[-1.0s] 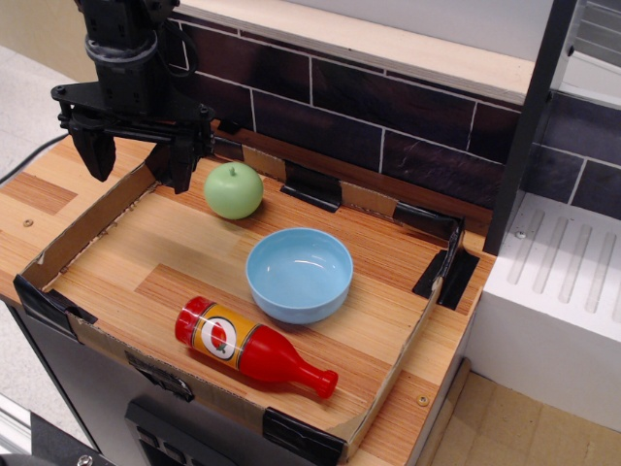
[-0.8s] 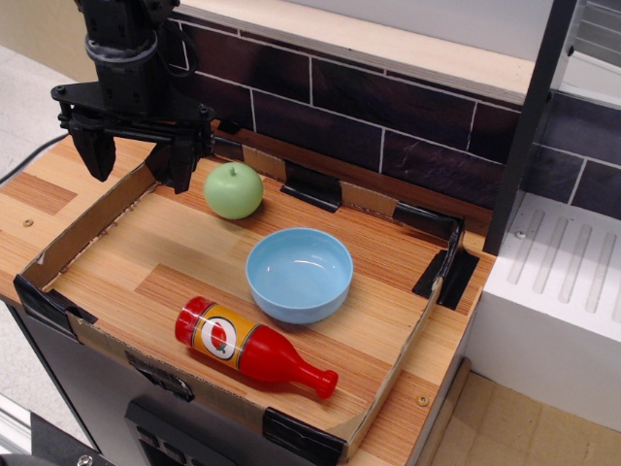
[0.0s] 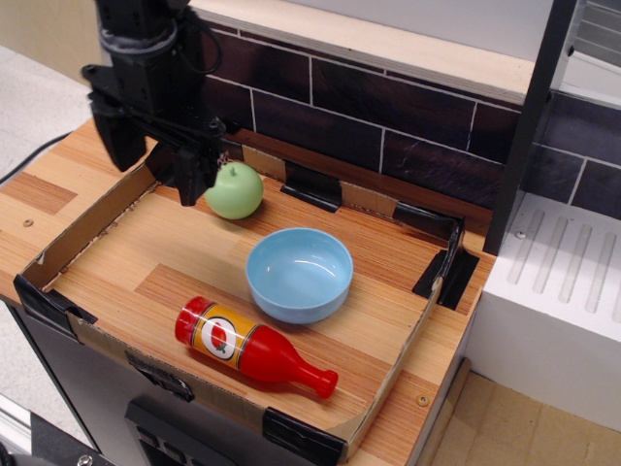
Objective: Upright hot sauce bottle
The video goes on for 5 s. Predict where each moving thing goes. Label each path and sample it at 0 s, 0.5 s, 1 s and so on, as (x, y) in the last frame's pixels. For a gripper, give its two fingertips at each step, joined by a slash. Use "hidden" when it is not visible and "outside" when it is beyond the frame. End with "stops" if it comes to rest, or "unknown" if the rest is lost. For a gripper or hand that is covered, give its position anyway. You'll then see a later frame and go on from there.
red hot sauce bottle: (251, 349) (251, 349) (251, 349) (251, 349) (251, 349) (251, 349) (251, 349) (248, 340) (243, 323) (230, 296) (226, 280)
black robot gripper: (124, 170)/(188, 205) (198, 183)/(224, 229) (254, 216)/(250, 270) (288, 280)/(265, 336) (309, 338)/(278, 398) (325, 357)/(295, 417) (331, 365)/(303, 423) (327, 366)/(308, 407) (322, 355)/(308, 382) (306, 295)/(288, 326) (292, 234)/(271, 274)

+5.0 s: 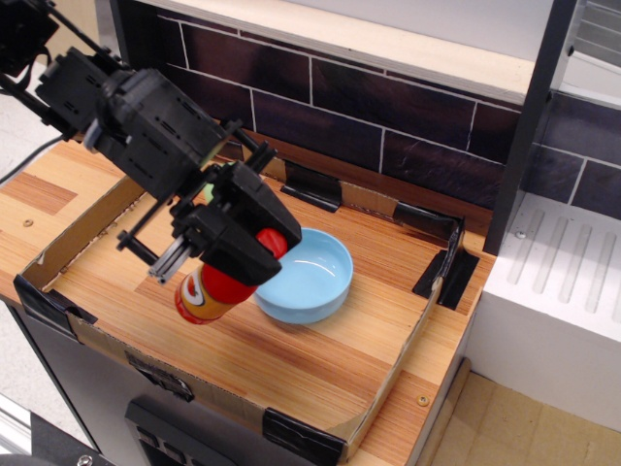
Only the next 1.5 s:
red hot sauce bottle: (226, 280) (246, 297) (263, 319) (260, 334)
black robot gripper: (292, 234)/(271, 274) (297, 243)/(273, 283) (302, 255)/(276, 294) (296, 272)/(270, 311)

